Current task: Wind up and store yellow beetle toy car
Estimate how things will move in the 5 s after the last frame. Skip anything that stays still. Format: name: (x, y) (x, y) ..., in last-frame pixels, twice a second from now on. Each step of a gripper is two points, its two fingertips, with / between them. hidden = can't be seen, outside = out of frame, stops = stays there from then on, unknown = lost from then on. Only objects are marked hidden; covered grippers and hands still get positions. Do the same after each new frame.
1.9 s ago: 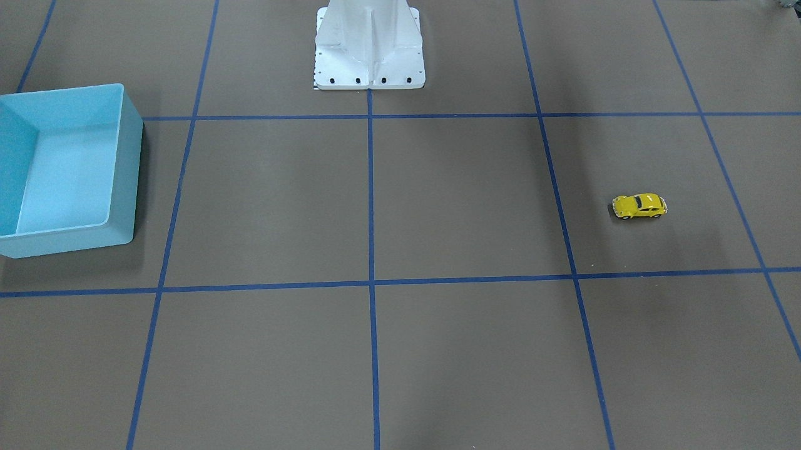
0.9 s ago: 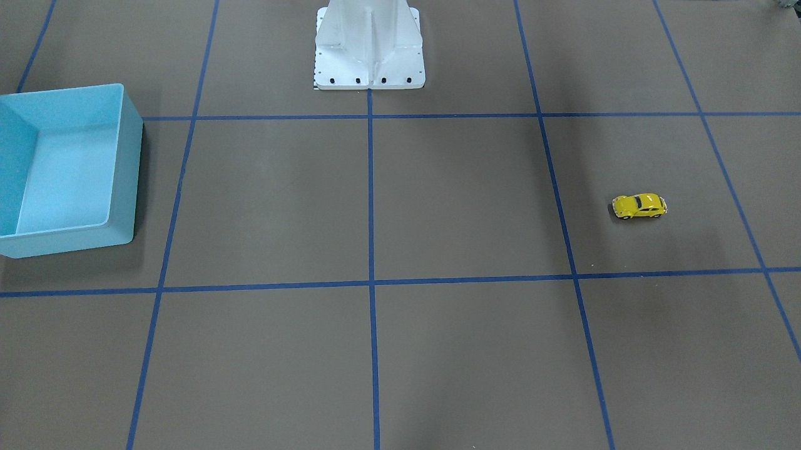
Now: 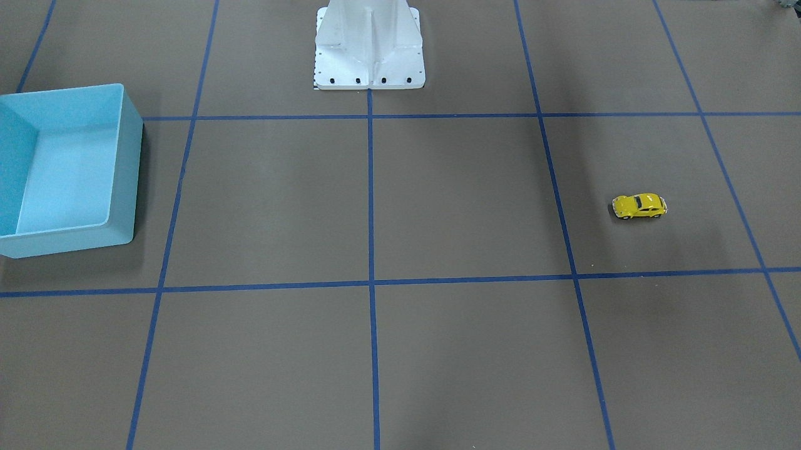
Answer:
right gripper: outside outside (794, 127)/(800, 164) (777, 131)/(795, 169) (759, 134)/(788, 173) (736, 139)/(773, 177) (689, 146)/(714, 185) (653, 151)/(668, 190) (646, 151)/(664, 189) (643, 159)/(660, 196) (639, 167)/(657, 204)

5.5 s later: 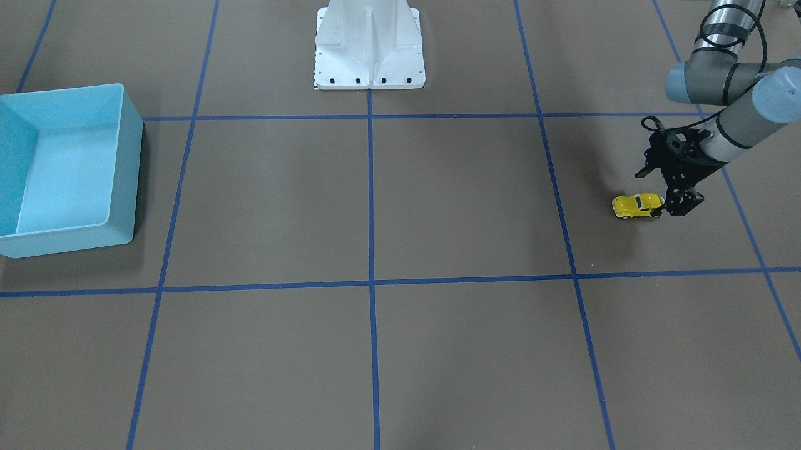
yellow beetle toy car: (640, 206) (640, 206) (635, 202) (631, 198) (609, 198) (581, 198) (543, 195) (539, 200) (540, 203) (542, 206) (547, 206)
right gripper: (636, 176)/(653, 212) (633, 182)/(649, 218) (632, 184)/(644, 213) (631, 186)/(639, 207) (611, 187)/(618, 206) (583, 187)/(589, 206) (545, 183)/(547, 204) (542, 189)/(542, 210) (544, 191)/(543, 212) (545, 193)/(544, 215) (550, 194)/(550, 215)

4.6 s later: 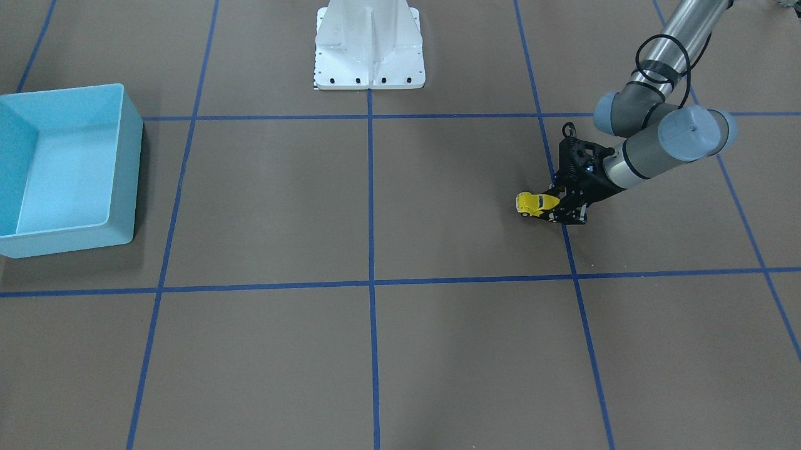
yellow beetle toy car: (542, 206) (547, 206) (553, 206) (558, 206) (563, 206) (568, 205) (572, 205) (573, 205) (558, 203) (477, 197) (365, 187)
right gripper: (546, 194)/(544, 215) (551, 194)/(551, 215) (557, 194)/(557, 215) (562, 194)/(563, 215) (566, 193)/(568, 215) (570, 193)/(572, 214) (574, 193)/(575, 214) (575, 193)/(577, 214) (575, 187)/(578, 219) (581, 185)/(586, 224) (591, 188)/(598, 228)

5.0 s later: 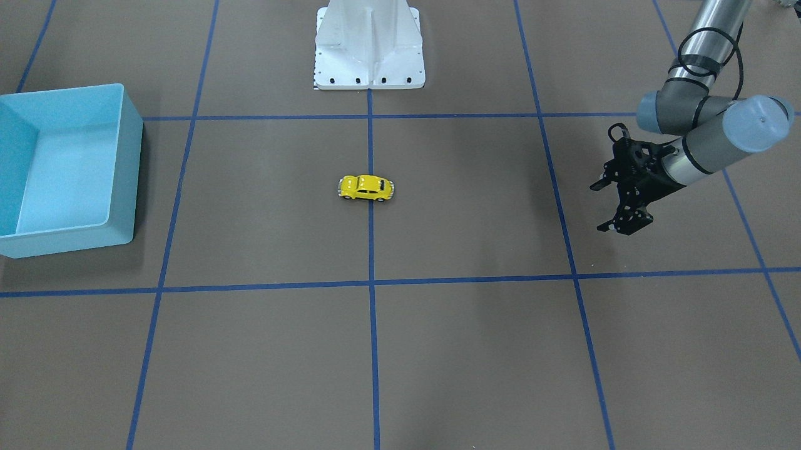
yellow beetle toy car: (365, 188) (331, 185) (296, 183) (272, 181) stops
left gripper: outside outside outside outside outside outside outside (59, 205)/(118, 170) (146, 196)/(183, 161) (226, 189)/(243, 154) (235, 188)/(250, 153)

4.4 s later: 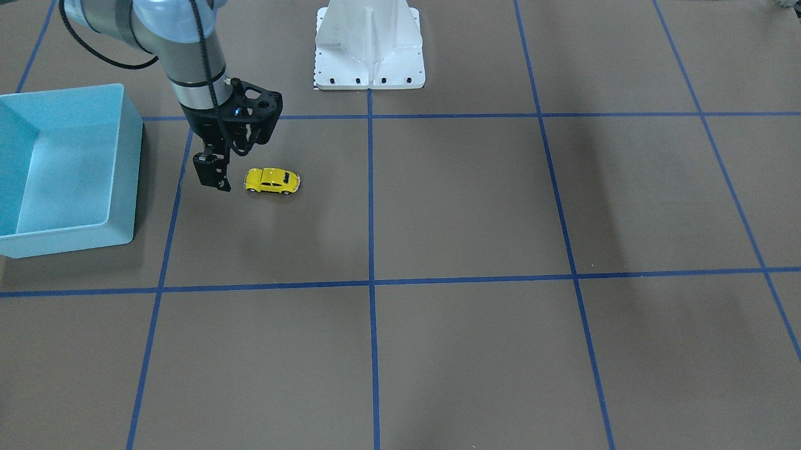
yellow beetle toy car: (272, 181) (272, 181) (272, 181) (272, 181) (272, 181) (272, 182) (271, 184) (265, 184) (198, 185) (108, 187) (64, 190)
left gripper: (225, 189)/(243, 154) (234, 188)/(249, 153) (243, 187)/(256, 153) (249, 188)/(261, 155) (251, 195)/(263, 162) (253, 198)/(263, 170) (253, 197)/(259, 176) (245, 196)/(252, 177) (177, 195)/(190, 176) (86, 194)/(107, 173) (36, 192)/(58, 166)

